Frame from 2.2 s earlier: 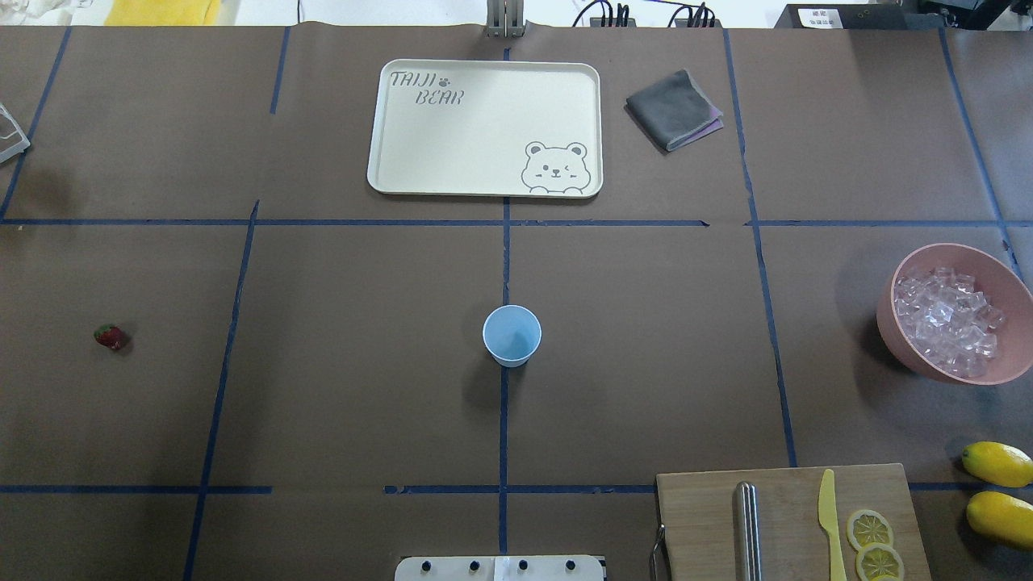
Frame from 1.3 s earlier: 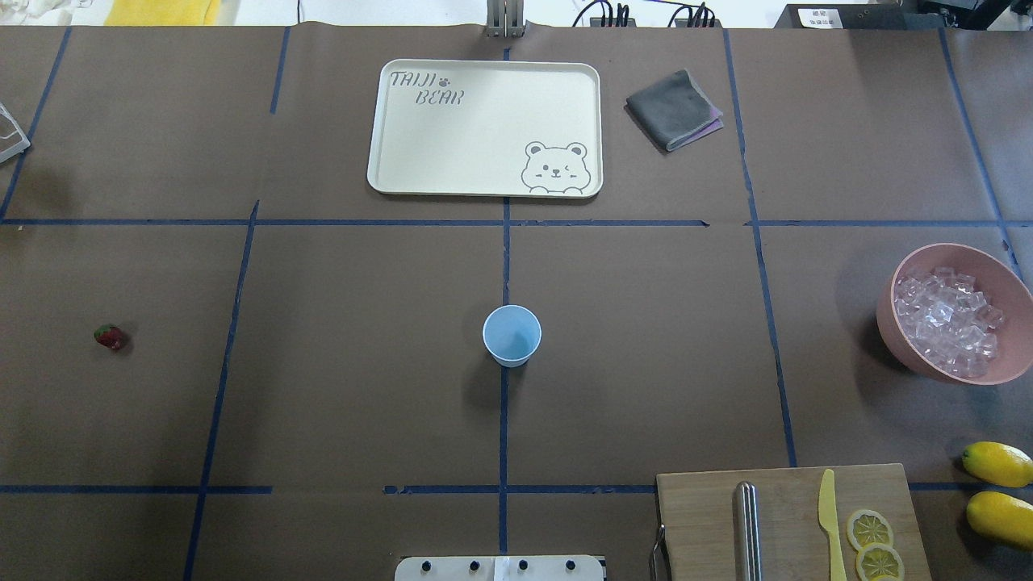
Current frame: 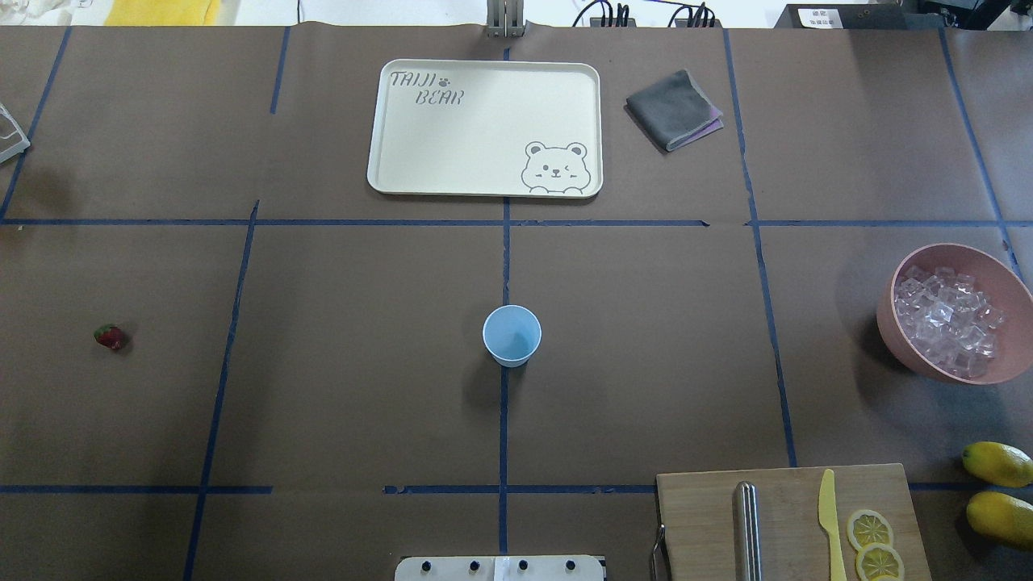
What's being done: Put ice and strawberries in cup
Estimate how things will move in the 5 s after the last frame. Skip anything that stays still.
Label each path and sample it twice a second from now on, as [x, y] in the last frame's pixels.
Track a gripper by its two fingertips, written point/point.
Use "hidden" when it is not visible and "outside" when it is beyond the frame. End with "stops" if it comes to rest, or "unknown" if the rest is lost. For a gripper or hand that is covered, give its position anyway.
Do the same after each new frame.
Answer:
clear ice cube: [959, 350] [959, 350] [959, 350] [959, 350] [959, 350] [959, 350] [959, 350] [961, 348] [941, 322] [912, 289] [883, 255]
robot's right gripper: outside [974, 294]/[1017, 259] [966, 333]/[1006, 299] [964, 351]/[1002, 317] [965, 350]/[1002, 318] [961, 352]/[996, 322] [960, 353]/[992, 325] [966, 350]/[982, 336] [971, 349]/[982, 339] [989, 309]/[1003, 302] [888, 258]/[902, 254]

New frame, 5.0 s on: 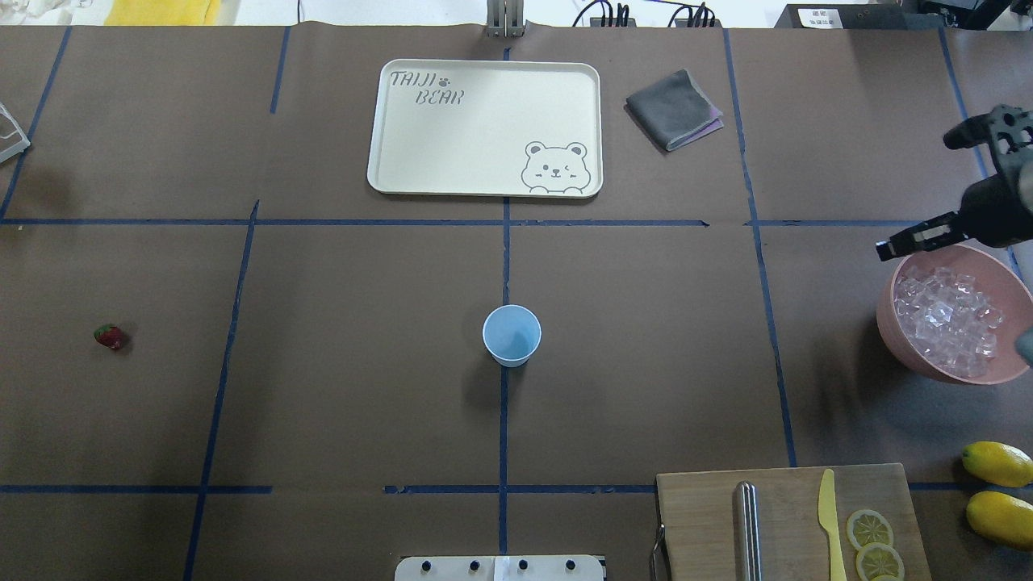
clear ice cube: [881, 253] [740, 268] hidden hidden hidden hidden [513, 345] stops
robot's right gripper: [879, 256]/[893, 252] [738, 263]/[753, 259] [585, 307]/[603, 302] [512, 332]/[531, 328] [506, 342]/[536, 334] [488, 340]/[552, 324] [552, 286]/[616, 269] [712, 248]/[770, 222] [870, 244]/[916, 210] [956, 269]/[994, 227] [936, 300]/[967, 255]

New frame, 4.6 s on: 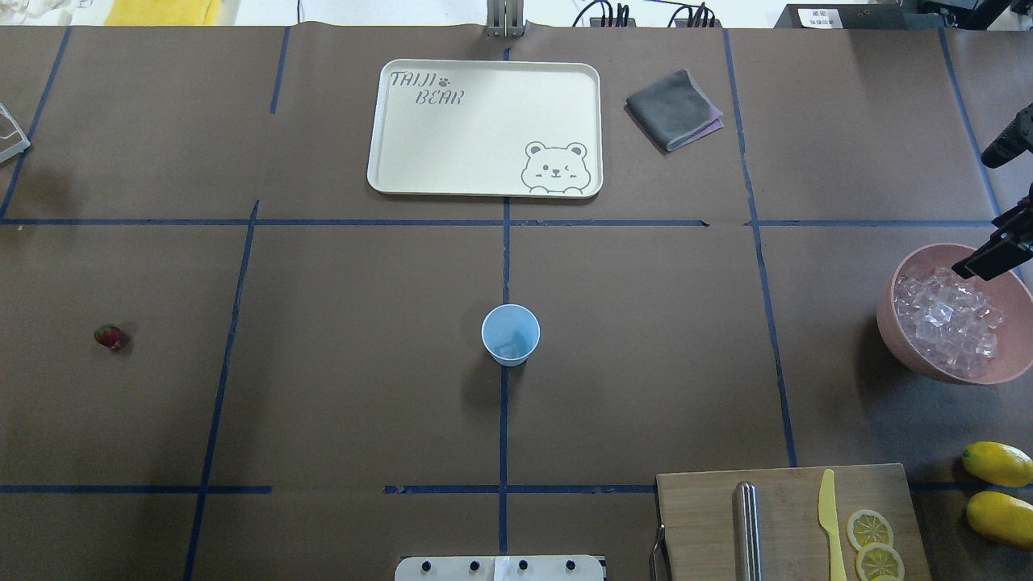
clear ice cube: [931, 326] [931, 326] [931, 326] [931, 326] [931, 326] [931, 326] [942, 305] [936, 263] [814, 256] [707, 260] hidden
robot's right gripper: [958, 274]/[995, 231] [930, 306]/[959, 261] [927, 322]/[954, 277] [930, 329]/[955, 288] [928, 333]/[948, 300] [929, 328]/[937, 315] [938, 307]/[947, 294] [947, 265]/[962, 257] [828, 228]/[847, 228] [646, 271]/[666, 270] [545, 303]/[566, 302]

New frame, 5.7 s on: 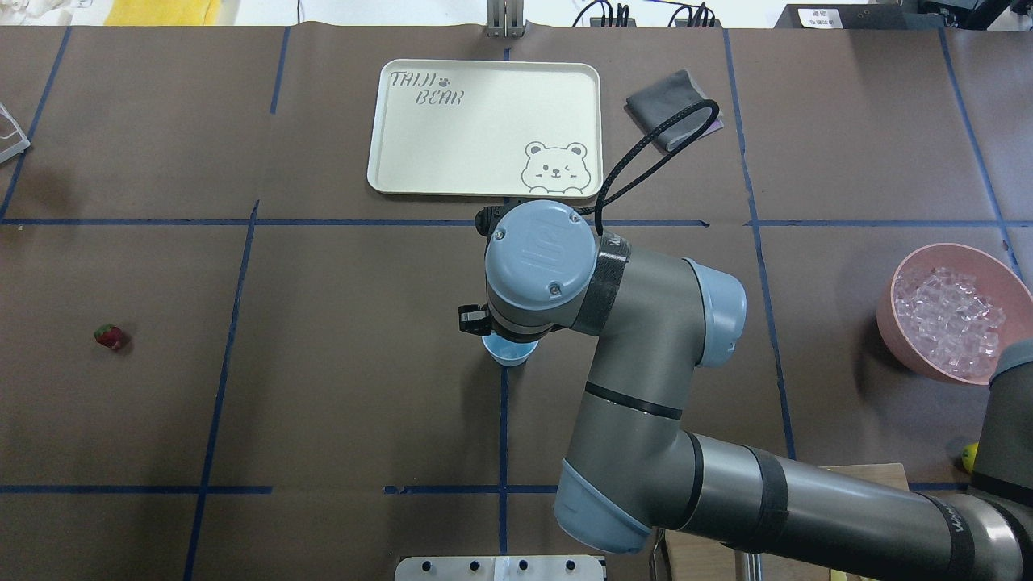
robot's right gripper: [506, 330]/[525, 328] [496, 336]/[534, 332] [504, 307]/[570, 297] [644, 267]/[706, 244] [820, 241]/[876, 211] [932, 267]/[983, 234] [955, 283]/[1003, 251] [961, 294]/[1010, 264] [958, 307]/[1004, 277] [957, 314]/[1000, 285] [954, 318]/[995, 289]

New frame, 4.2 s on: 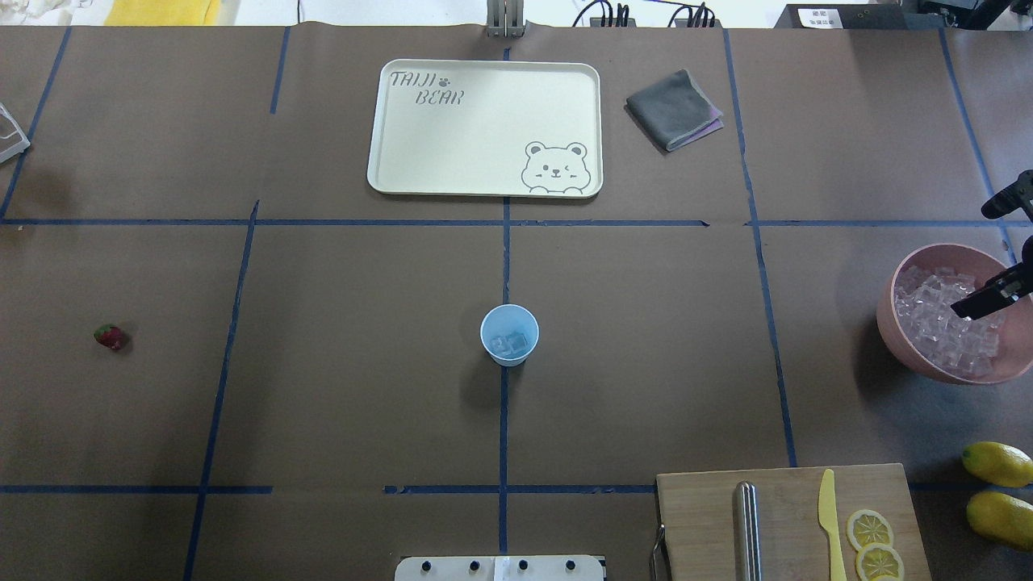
clear ice cube: [959, 316] [959, 316] [959, 316] [959, 316] [959, 316] [957, 297] [938, 277] [805, 281] [672, 286] hidden hidden
robot's right gripper: [958, 311]/[1003, 281] [955, 317]/[997, 288] [953, 320]/[994, 291] [954, 323]/[990, 296] [962, 316]/[975, 306] [967, 303]/[980, 293] [949, 264]/[965, 260] [841, 238]/[858, 237] [676, 267]/[695, 265] [536, 299]/[556, 299] [502, 331]/[522, 330]

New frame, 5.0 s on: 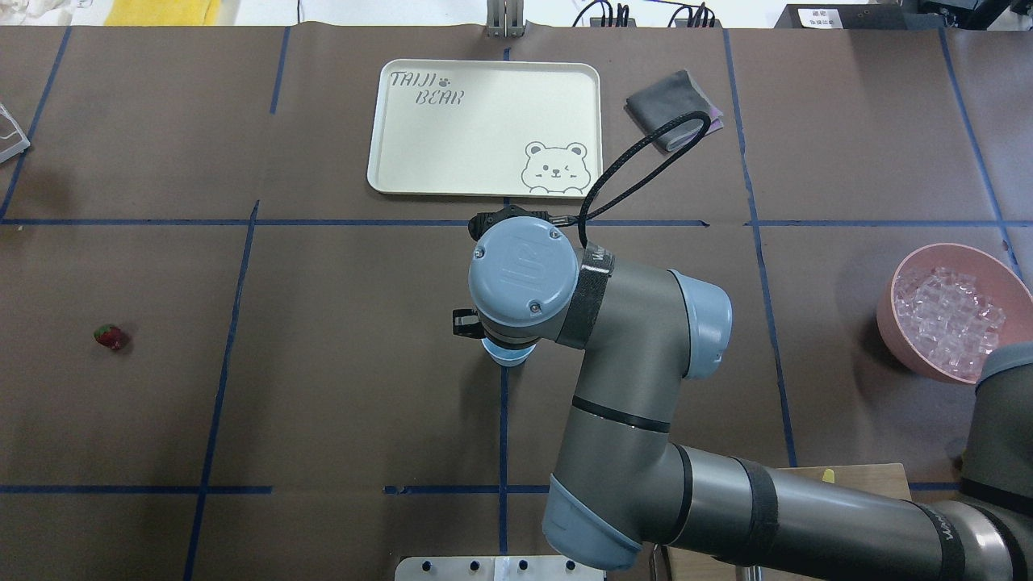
robot's left gripper: outside outside outside outside outside outside outside outside outside outside/[48, 280] [39, 304]/[99, 309]
robot's right gripper: [502, 332]/[523, 331] [493, 332]/[542, 328] [546, 259]/[613, 250] [729, 189]/[789, 167] [958, 191]/[1007, 160] outside outside stops

